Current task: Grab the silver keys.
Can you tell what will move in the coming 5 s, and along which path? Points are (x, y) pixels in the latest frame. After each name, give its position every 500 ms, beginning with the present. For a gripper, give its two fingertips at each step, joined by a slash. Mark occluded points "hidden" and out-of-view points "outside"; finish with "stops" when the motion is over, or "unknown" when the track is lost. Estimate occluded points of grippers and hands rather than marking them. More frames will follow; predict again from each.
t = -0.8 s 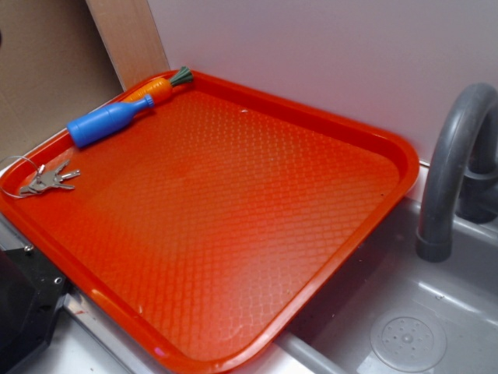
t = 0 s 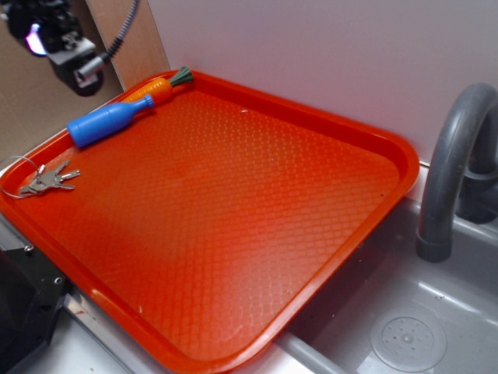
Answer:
robot's right gripper: (44, 50)/(80, 78) (64, 70)/(74, 105) (26, 90)/(36, 120) (16, 125)/(25, 154) (20, 140)/(37, 173) (37, 141)/(48, 169) (32, 136)/(31, 164) (0, 143)/outside outside (16, 146)/(18, 180) (14, 155)/(15, 184)

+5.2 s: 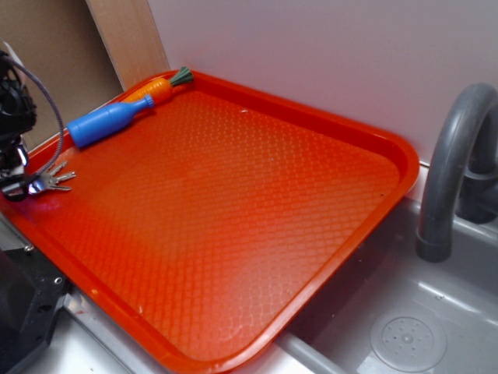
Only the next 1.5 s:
silver keys on wire ring: (42, 180) (43, 174) (45, 146) (46, 119)
robot's right gripper: (17, 163)/(19, 185) (29, 175)/(30, 185) (22, 165)/(25, 173) (19, 98)/(29, 101)

